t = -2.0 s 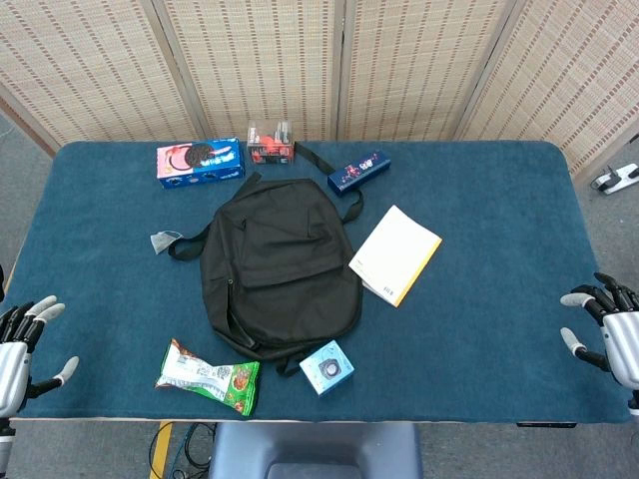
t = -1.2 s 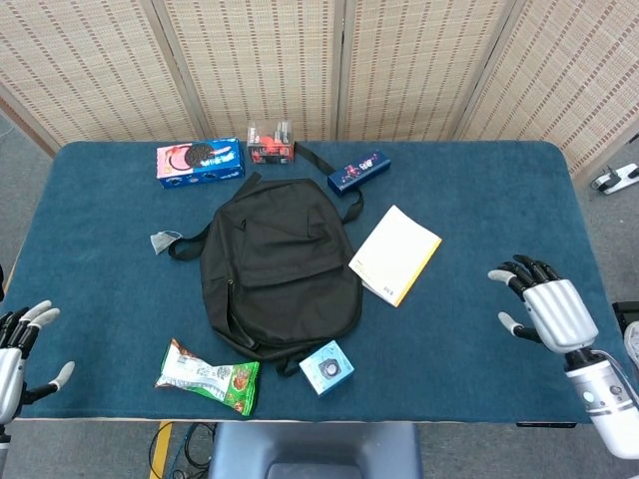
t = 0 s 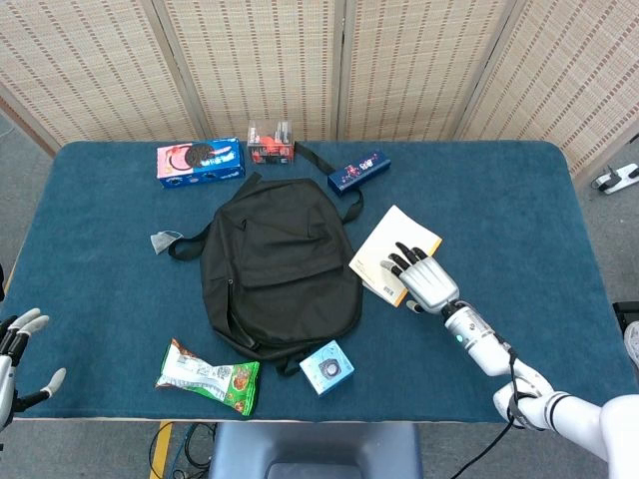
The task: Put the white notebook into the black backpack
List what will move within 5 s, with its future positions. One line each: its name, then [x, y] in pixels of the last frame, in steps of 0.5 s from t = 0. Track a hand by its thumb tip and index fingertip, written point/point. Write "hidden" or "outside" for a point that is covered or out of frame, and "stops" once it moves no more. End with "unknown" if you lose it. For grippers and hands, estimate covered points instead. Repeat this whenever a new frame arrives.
white notebook: [395, 255] [395, 255] [395, 255] [395, 255] [393, 251] [391, 244] [387, 234] [386, 228] [386, 227] [388, 228] [409, 230]
left hand: [64, 369]/[49, 318] [66, 369]/[51, 318] [65, 371]/[50, 320] [67, 371]/[51, 320] [65, 372]/[49, 321] [64, 372]/[49, 321] [66, 371]/[51, 320] [68, 370]/[53, 319] [68, 370]/[53, 319] [67, 368]/[53, 317] [79, 354]/[69, 302]
right hand: [407, 303]/[381, 263] [401, 303]/[375, 265] [398, 301]/[372, 266] [398, 301]/[374, 267] [391, 297]/[371, 269] [388, 288]/[371, 264] [384, 272]/[370, 253] [382, 264]/[371, 243] [382, 261]/[378, 250] [389, 255]/[388, 248] [431, 232]/[429, 223]

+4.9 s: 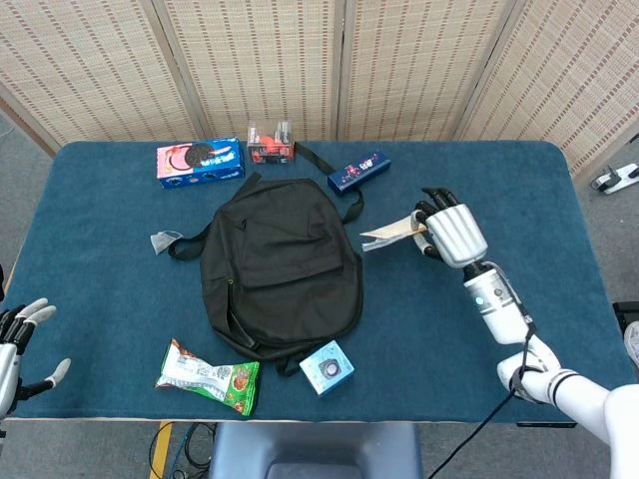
white notebook: [396, 233] [457, 221] [509, 221] [510, 230] [511, 235] [515, 237] [518, 237] [516, 235] [453, 253] [354, 279] [289, 309]
left hand: [69, 360]/[56, 308] [120, 329]/[124, 278] [205, 322]/[227, 279] [245, 327]/[273, 291] [256, 337]/[286, 300] [269, 333]/[294, 298] [278, 319]/[281, 309] [274, 297]/[275, 290] [249, 255]/[247, 245] [238, 233]/[233, 222] [237, 231]/[231, 220]
right hand: [415, 236]/[414, 227] [491, 217]/[489, 208] [546, 219]/[545, 210] [548, 228]/[547, 219] [550, 233]/[549, 224] [553, 235]/[552, 226] [554, 235]/[553, 226] [554, 234]/[553, 225] [495, 254]/[491, 243] [389, 272]/[382, 262] [317, 288]/[307, 279]

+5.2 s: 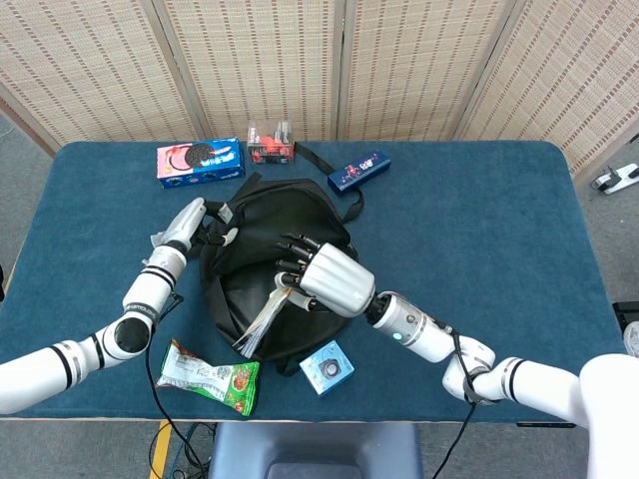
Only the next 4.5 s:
white notebook: [264, 321] [276, 323] [290, 306] [288, 291] [283, 280] [283, 276] [288, 276] [290, 278] hidden hidden
left hand: [237, 230]/[231, 220] [228, 232]/[221, 223] [223, 237]/[215, 228] [219, 238]/[211, 229] [221, 241]/[214, 231] [221, 243]/[214, 233] [221, 245]/[213, 235] [222, 256]/[220, 240] [208, 262]/[208, 236] [165, 264]/[161, 230]
right hand: [289, 294]/[278, 285] [299, 306]/[286, 296] [316, 298]/[308, 289] [316, 291]/[305, 280] [306, 285]/[295, 273] [302, 282]/[292, 269] [319, 275]/[302, 252] [379, 277]/[350, 235] [430, 278]/[404, 228] [488, 280]/[477, 241]

